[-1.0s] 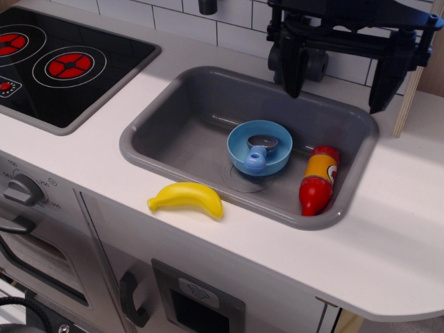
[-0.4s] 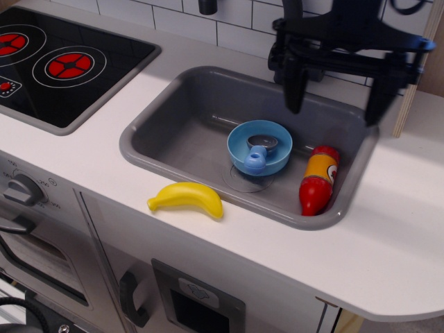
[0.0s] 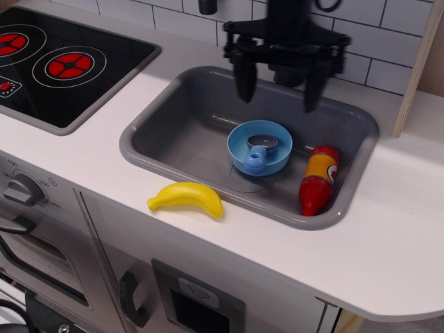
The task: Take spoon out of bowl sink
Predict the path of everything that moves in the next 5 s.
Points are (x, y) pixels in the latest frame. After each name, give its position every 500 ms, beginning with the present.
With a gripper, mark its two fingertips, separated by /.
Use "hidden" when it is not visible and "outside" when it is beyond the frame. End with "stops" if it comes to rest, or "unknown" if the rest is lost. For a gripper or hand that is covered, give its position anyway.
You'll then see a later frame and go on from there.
spoon with blue handle: (259, 153) (259, 153) (259, 153) (257, 155) (255, 157) (261, 131) (268, 105) (234, 122) (214, 147) (204, 156) (193, 160)
black robot gripper: (246, 102)/(309, 112) (224, 122)/(281, 132) (222, 148)/(275, 159) (226, 163)/(270, 171) (237, 172)/(265, 178) (245, 149)/(276, 150) (253, 126)/(287, 123) (224, 143)/(253, 137) (205, 168)/(232, 162) (196, 174)/(230, 167) (186, 172)/(235, 164)

